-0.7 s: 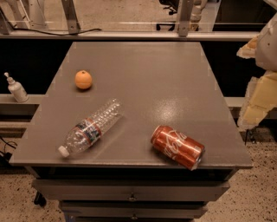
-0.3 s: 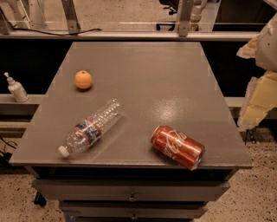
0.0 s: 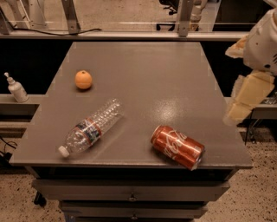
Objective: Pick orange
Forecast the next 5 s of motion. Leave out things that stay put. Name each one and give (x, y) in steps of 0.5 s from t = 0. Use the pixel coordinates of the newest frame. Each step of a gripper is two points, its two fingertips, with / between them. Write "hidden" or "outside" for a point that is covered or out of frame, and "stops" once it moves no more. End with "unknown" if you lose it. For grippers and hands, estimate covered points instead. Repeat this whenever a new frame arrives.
robot gripper: (228, 122)/(226, 53) (192, 109)/(195, 49) (157, 105)/(167, 49) (131, 103)/(147, 50) (121, 100)/(138, 47) (102, 94)/(120, 46) (92, 93)/(110, 48) (84, 95)/(103, 51) (79, 95)/(98, 52) (75, 95)/(94, 55) (72, 94)/(89, 62)

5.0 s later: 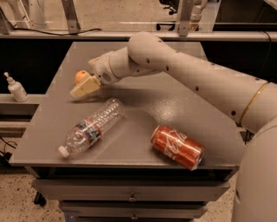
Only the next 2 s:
orange: (84, 80) (85, 79) (84, 75) (79, 69) (70, 60)
robot gripper: (72, 94)/(89, 62) (76, 88)/(85, 68) (75, 82)/(82, 67) (70, 76)/(77, 60) (60, 68)/(68, 50)

